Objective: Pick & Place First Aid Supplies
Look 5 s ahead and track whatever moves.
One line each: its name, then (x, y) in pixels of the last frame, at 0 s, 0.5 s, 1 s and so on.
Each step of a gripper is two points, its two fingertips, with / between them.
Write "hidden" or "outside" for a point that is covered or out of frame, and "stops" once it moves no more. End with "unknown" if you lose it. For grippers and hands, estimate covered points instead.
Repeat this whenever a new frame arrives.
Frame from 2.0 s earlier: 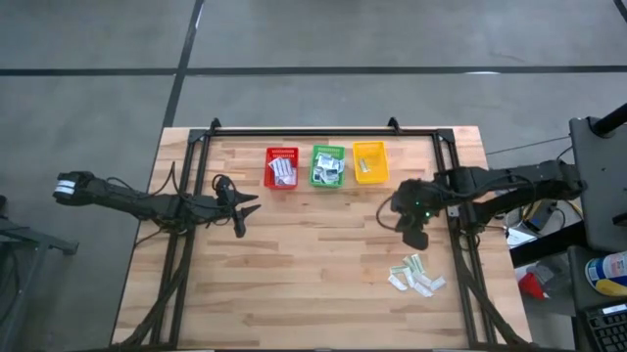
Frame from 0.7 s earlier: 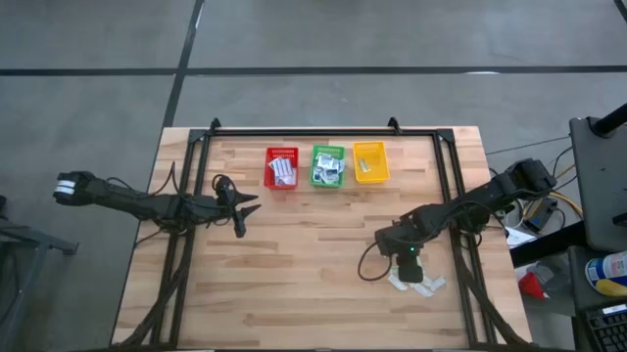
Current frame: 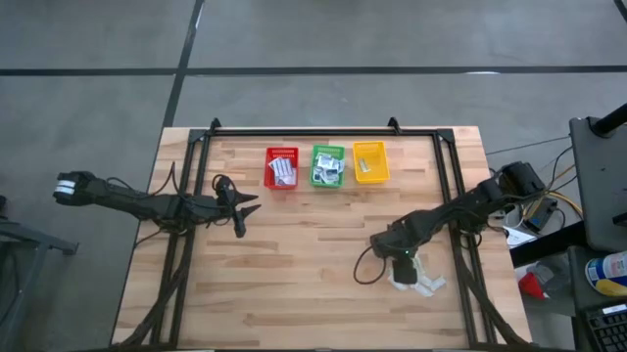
robot's right gripper: (398, 269)/(398, 261) (395, 272)/(395, 265) (394, 267)/(394, 263) (393, 261)/(394, 258) (388, 241)/(388, 238) (388, 243)/(390, 236) (393, 247)/(395, 238) (391, 250)/(393, 239) (390, 248)/(392, 237) (388, 247)/(390, 237) (393, 252)/(395, 242)

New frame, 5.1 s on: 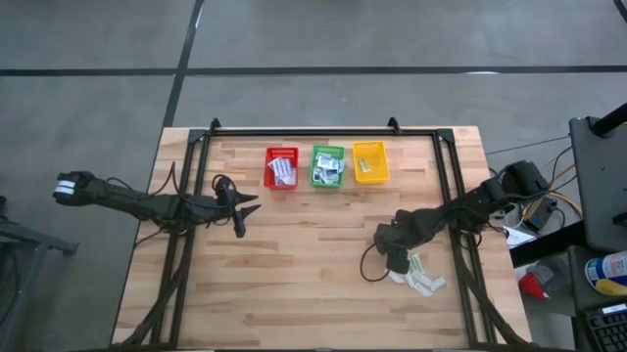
robot's right gripper: (394, 252)/(396, 242) (395, 247)/(396, 244) (391, 241)/(391, 241) (367, 198)/(367, 198) (373, 157)/(373, 157) (371, 156)/(371, 156) (364, 159)/(364, 159) (365, 166)/(368, 163) (364, 163)/(368, 157) (366, 153)/(371, 148) (374, 170)/(379, 164)

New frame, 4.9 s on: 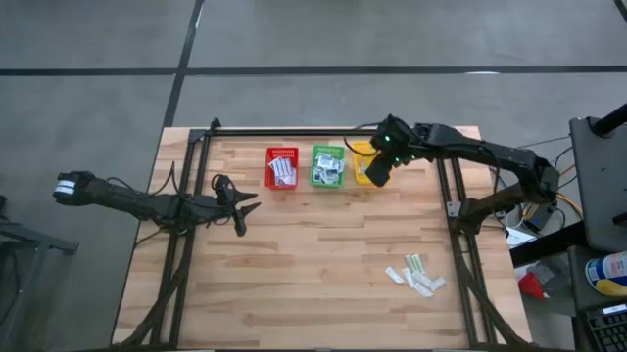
robot's right gripper: (371, 164)/(376, 158) (384, 195)/(389, 188) (397, 234)/(399, 227) (403, 264)/(403, 256) (396, 275)/(396, 267) (390, 282)/(391, 274) (389, 282)/(391, 275) (385, 285)/(386, 279) (393, 280)/(394, 275) stops

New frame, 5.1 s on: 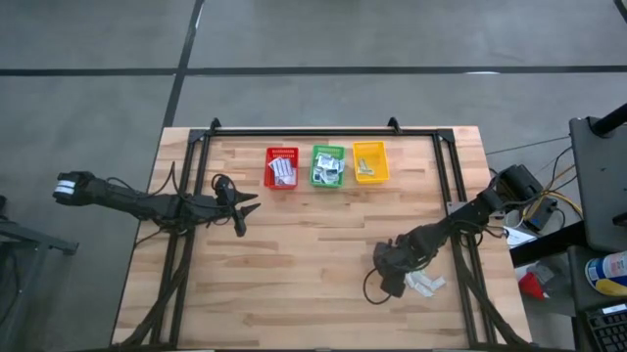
white bandage packet: hidden hidden hidden hidden hidden (388, 217) (378, 188) hidden hidden hidden (367, 169)
robot's right gripper: (390, 276)/(392, 271) (387, 268)/(388, 265) (387, 266)/(388, 263) (388, 263)/(388, 263) (377, 250)/(377, 250) (384, 216)/(384, 216) (376, 203)/(376, 202) (368, 155)/(368, 155) (365, 157)/(365, 157) (365, 167)/(366, 166) (368, 165)/(370, 160)

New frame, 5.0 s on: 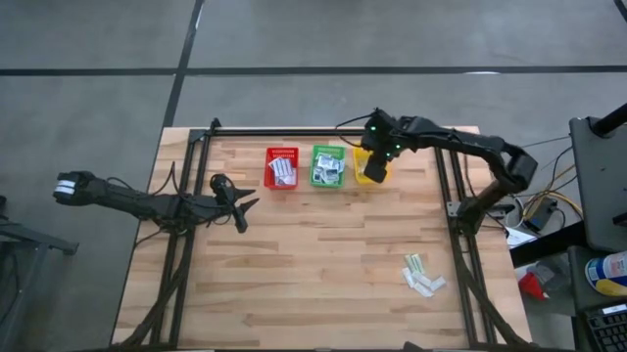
robot's right gripper: (368, 165)/(370, 160) (383, 191)/(384, 186) (403, 241)/(403, 237) (415, 274)/(415, 270) (409, 280)/(409, 276) (411, 278)/(410, 271) (410, 281)/(408, 271) (408, 278)/(407, 268) (407, 272)/(406, 269) (405, 271)/(405, 270) (386, 246)/(386, 246)

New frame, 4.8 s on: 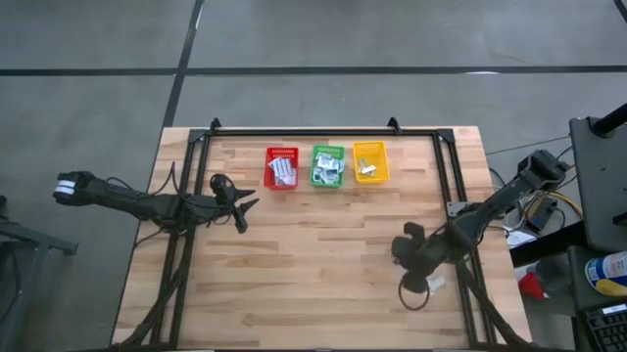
white bandage packet: hidden (378, 221) (375, 170) hidden hidden hidden hidden (365, 164) stops
robot's right gripper: (395, 264)/(395, 264) (376, 221)/(376, 221) (376, 168)/(376, 168) (377, 161)/(377, 161) (372, 158)/(372, 157) (365, 155)/(365, 154) (367, 160)/(369, 155) (391, 188)/(392, 182) (414, 232)/(414, 227) (408, 257)/(408, 254) (407, 263)/(406, 258)

